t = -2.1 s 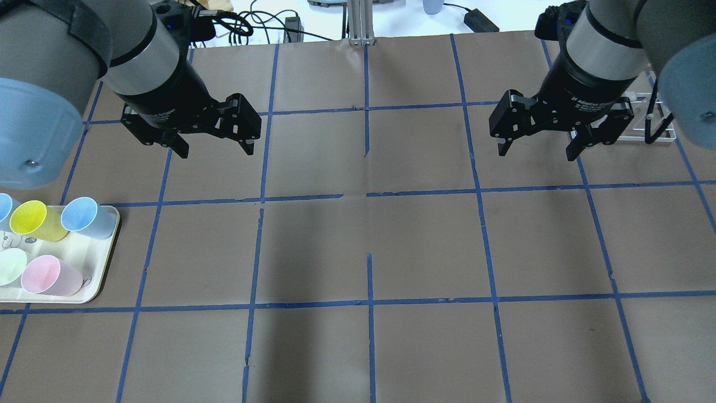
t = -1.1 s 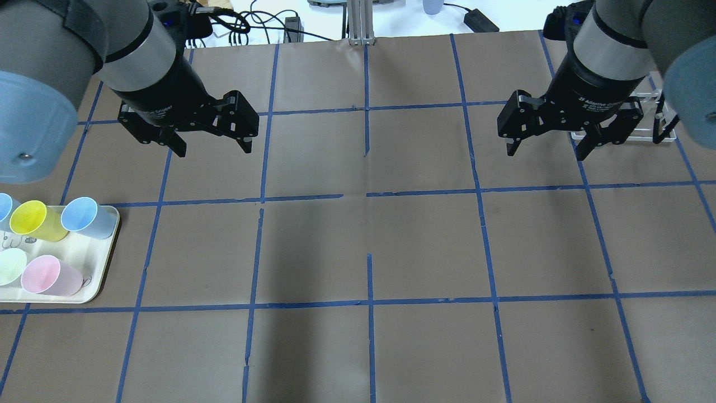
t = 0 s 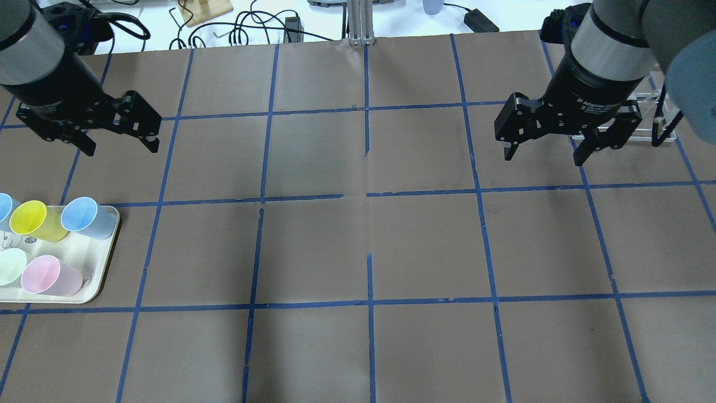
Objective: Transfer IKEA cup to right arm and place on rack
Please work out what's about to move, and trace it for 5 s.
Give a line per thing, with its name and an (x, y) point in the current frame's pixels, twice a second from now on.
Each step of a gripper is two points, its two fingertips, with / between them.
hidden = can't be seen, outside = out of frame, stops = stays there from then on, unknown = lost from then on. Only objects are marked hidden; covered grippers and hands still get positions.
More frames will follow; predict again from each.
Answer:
robot's left gripper: (96, 152)/(155, 149) (30, 157)/(85, 159) outside/(35, 176) outside outside outside outside outside outside outside outside
robot's right gripper: (510, 156)/(574, 161) (509, 154)/(572, 159) (505, 153)/(568, 159) (495, 153)/(558, 161) (431, 136)/(485, 157) (377, 97)/(420, 134) (367, 70)/(393, 118) (377, 54)/(388, 107) (376, 45)/(382, 102) (376, 35)/(380, 93) (375, 29)/(376, 88)

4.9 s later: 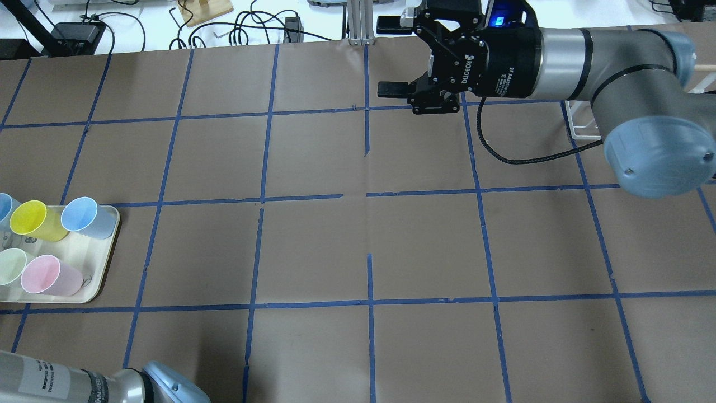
white plastic cup: hidden hidden hidden (74, 158) (157, 124) (239, 99) (294, 79) (310, 74) stops
robot's left gripper: outside outside outside (75, 167)/(75, 167) (173, 130)/(173, 129) (253, 107)/(253, 106) (296, 98)/(296, 96) (311, 92)/(310, 91) stops
robot's right gripper: (376, 28)/(377, 87) (373, 32)/(374, 90) (375, 33)/(374, 91) (370, 28)/(367, 88) (350, 39)/(350, 99) (347, 42)/(347, 102) (334, 52)/(336, 111) (334, 50)/(335, 110) (330, 37)/(332, 101) (325, 41)/(328, 96) (323, 47)/(325, 93)

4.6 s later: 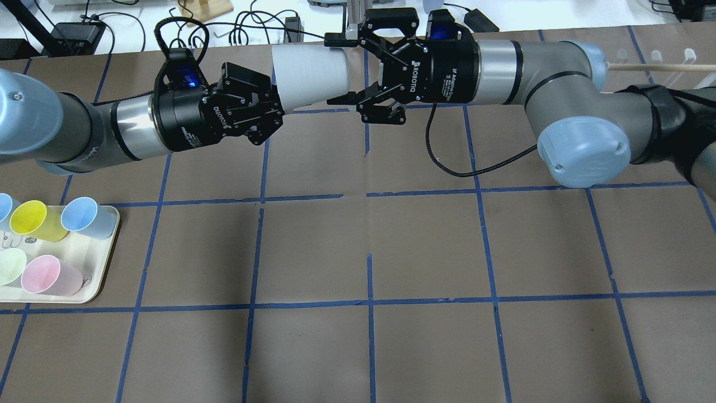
white plastic cup: (310, 75) (312, 71) (314, 68) (329, 53) (367, 33) (410, 66) (457, 112) (535, 139) (597, 128) (616, 102) (632, 90)
robot's left gripper: (312, 95)/(312, 93) (312, 95)/(312, 92) (311, 110)/(304, 77) (282, 118)/(270, 65) (226, 134)/(223, 80) (232, 138)/(263, 94) (239, 146)/(290, 123) (206, 147)/(264, 133) (189, 134)/(248, 120) (181, 136)/(239, 124) (166, 130)/(225, 124)
robot's right gripper: (325, 42)/(327, 95) (323, 45)/(325, 92) (325, 45)/(327, 91) (344, 28)/(344, 75) (382, 6)/(379, 54) (411, 42)/(421, 81) (455, 90)/(478, 117) (526, 128)/(561, 138) (592, 115)/(630, 113) (608, 89)/(643, 82) (630, 79)/(663, 72)

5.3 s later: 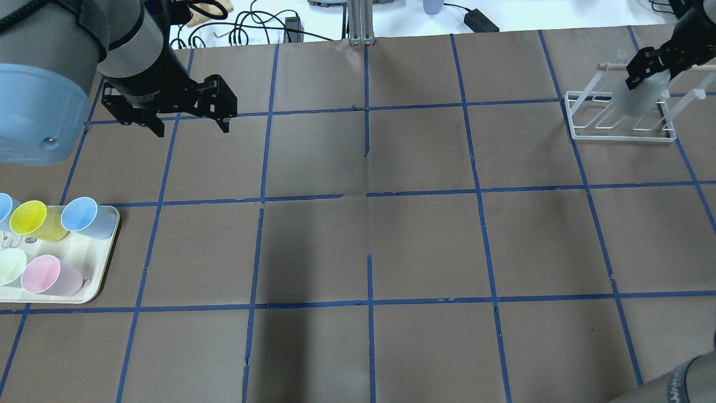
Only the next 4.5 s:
white plastic cup: (639, 93) (633, 98) (631, 103) (631, 110) (622, 112) (622, 112) (622, 112) hidden hidden hidden
robot's right gripper: (633, 83)/(665, 76) (627, 89)/(658, 83) (626, 94)/(655, 87) (627, 102)/(656, 96) (623, 101)/(657, 95) (631, 90)/(675, 83) (614, 85)/(667, 81) (534, 113)/(592, 109) (514, 168)/(577, 169) (520, 195)/(586, 197)

